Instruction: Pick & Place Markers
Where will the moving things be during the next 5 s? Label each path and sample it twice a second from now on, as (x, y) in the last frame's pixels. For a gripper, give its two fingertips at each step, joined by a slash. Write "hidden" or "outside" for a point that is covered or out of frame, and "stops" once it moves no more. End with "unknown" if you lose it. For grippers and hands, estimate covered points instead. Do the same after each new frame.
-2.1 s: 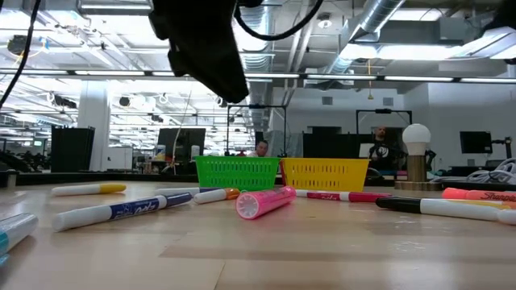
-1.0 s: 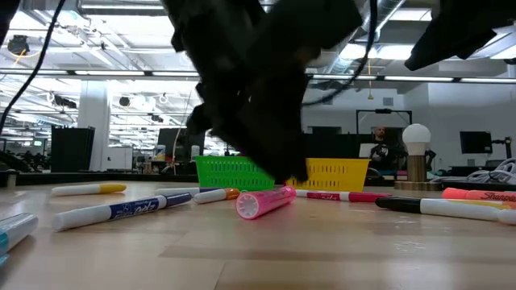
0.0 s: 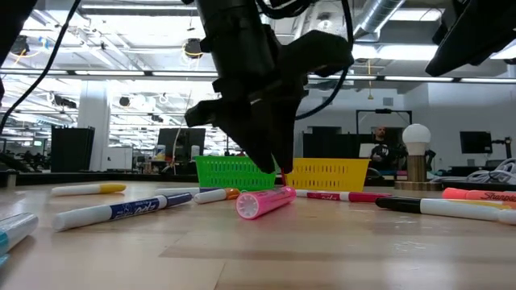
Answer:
pink highlighter: (267, 201) (267, 201) (268, 201) (270, 201) (277, 192) (292, 139) (260, 77) (231, 97) (233, 123) (240, 145) hidden
robot's left gripper: (270, 172)/(283, 169) (268, 175)/(283, 172) (269, 175)/(284, 172) (273, 223)/(289, 222) (274, 230)/(286, 229) (308, 148)/(319, 144) (263, 65)/(268, 65) (232, 95)/(234, 96) (240, 143)/(241, 144) (246, 145)/(248, 146) (242, 143)/(247, 144)
robot's right gripper: (440, 63)/(431, 74) (451, 61)/(441, 74) (450, 58)/(440, 71) (449, 55)/(440, 69) (448, 54)/(439, 68) (417, 49)/(412, 62) (340, 65)/(345, 73) (303, 76)/(310, 82) (304, 78)/(311, 85) (303, 81)/(311, 88) (309, 89)/(317, 96)

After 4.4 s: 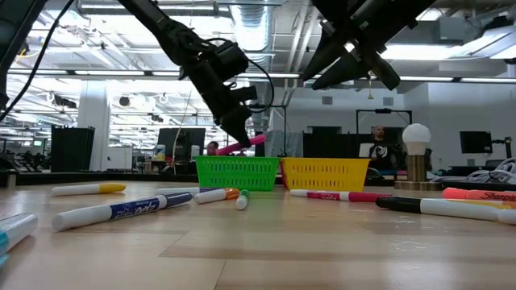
orange Sharpie highlighter: (489, 197) (489, 197) (489, 197) (489, 197) (489, 197) (489, 197) (489, 197) (489, 197) (489, 197) (476, 197) (468, 197)
robot's left gripper: (247, 145)/(248, 146) (244, 145)/(248, 147) (243, 103)/(249, 99) (250, 35)/(253, 11) (233, 4)/outside (235, 8)/outside (236, 10)/outside (236, 10)/outside (236, 10)/outside (236, 9)/outside (234, 16)/outside
robot's right gripper: (303, 81)/(311, 88) (304, 84)/(312, 91) (391, 119)/(397, 126) outside outside outside outside outside outside outside outside

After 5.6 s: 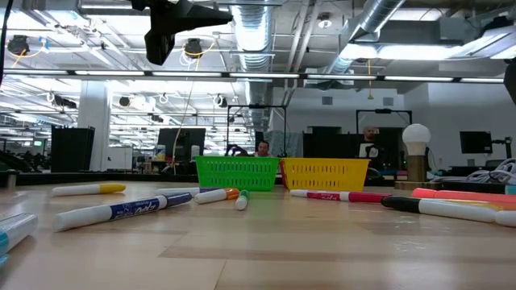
teal highlighter: (514, 191) (492, 135) (339, 52) (268, 14) (269, 12) (270, 9) (270, 5) (272, 3) (273, 4) (269, 6) (261, 8)
robot's left gripper: (234, 16)/outside (235, 14)/outside (240, 25)/(246, 0) (241, 29)/(247, 6) (247, 20)/outside (289, 31)/(295, 6) (285, 9)/outside (283, 2)/outside stops
robot's right gripper: outside outside (322, 44)/(325, 56) (266, 10)/(269, 23) (266, 8)/(268, 20) (266, 5)/(268, 18) (267, 3)/(269, 16) (267, 4)/(269, 17) outside/(272, 15) outside/(279, 34) (318, 34)/(322, 72)

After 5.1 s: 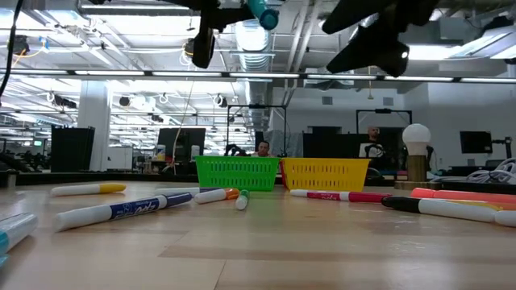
teal highlighter: (260, 9) (256, 49) (247, 171) (244, 187) (240, 187) (240, 187) (240, 188) (235, 187) (229, 186) (227, 186) (224, 174)
green Expo marker: (243, 199) (243, 199) (243, 199) (243, 199) (243, 199) (243, 199) (243, 199) (263, 199) (288, 198) (311, 196) (311, 195)
robot's left gripper: (281, 9)/outside (275, 33)/(278, 25) (240, 18)/(242, 17) (234, 48)/(234, 47) (220, 63)/(220, 63) (208, 64)/(208, 62) (207, 67)/(207, 64) (207, 68)/(207, 65) (205, 70)/(205, 67) (204, 71)/(204, 68) (202, 66)/(201, 61)
robot's right gripper: (325, 36)/(329, 71) (320, 36)/(331, 58) (296, 68)/(315, 85) (289, 66)/(308, 84) (256, 118)/(269, 129) (254, 170)/(266, 175) (256, 191)/(268, 194) (241, 175)/(252, 180) (233, 198)/(245, 200) (233, 194)/(241, 195) (231, 189)/(237, 191)

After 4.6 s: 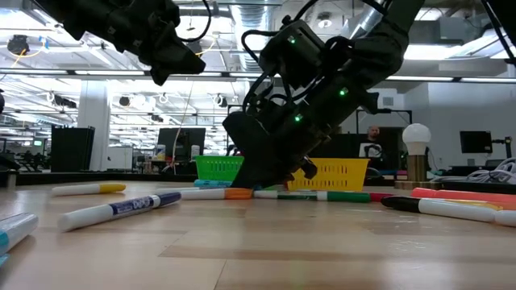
teal highlighter: (227, 186) (223, 171) (219, 130) (223, 56) (231, 11) (235, 25) (236, 31) (236, 37) (237, 37) (233, 32) (230, 26)
blue Expo marker: (121, 210) (127, 210) (129, 210) stops
red Expo marker: (340, 196) (352, 194) (361, 193) (365, 191) stops
robot's left gripper: (204, 71)/(204, 67) (201, 64)/(201, 59) (198, 46)/(197, 40) (205, 40)/(206, 32) (206, 36)/(209, 18) (213, 29)/outside (237, 42)/(241, 9) (242, 44)/(245, 23) (243, 42)/(245, 31) (243, 42)/(245, 31) (244, 38)/(247, 15)
robot's right gripper: (234, 194)/(240, 196) (229, 181)/(235, 183) (226, 143)/(230, 145) (235, 42)/(239, 48) (241, 15)/(245, 23) (246, 28)/(249, 34) (244, 36)/(248, 41) (244, 40)/(248, 46) (244, 40)/(248, 45) (241, 34)/(245, 40) (238, 30)/(242, 36)

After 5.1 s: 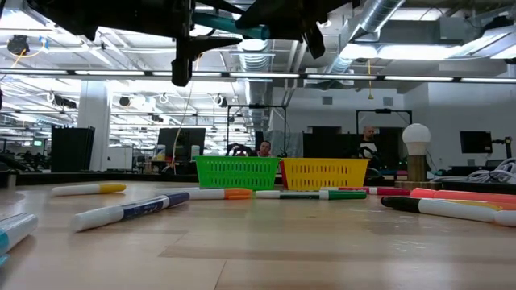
teal highlighter: (231, 26) (230, 26) (230, 25) (230, 31) (226, 60) (224, 92) (234, 115) (229, 140) (214, 155) hidden hidden
robot's left gripper: (244, 39)/(247, 15) (245, 32)/(246, 20) (245, 31)/(246, 18) (247, 35)/(248, 25) (244, 64)/(246, 56) (226, 95)/(229, 91) (244, 119)/(246, 115) (244, 127)/(248, 123) (244, 128)/(249, 121) (247, 125)/(252, 117) (233, 30)/(230, 21)
robot's right gripper: (238, 30)/(242, 36) (238, 33)/(242, 39) (234, 24)/(242, 40) (245, 48)/(258, 68) (282, 104)/(298, 117) (315, 143)/(339, 157) (318, 147)/(342, 159) (320, 148)/(344, 160) (317, 144)/(342, 159) (317, 140)/(343, 156) (275, 104)/(293, 118)

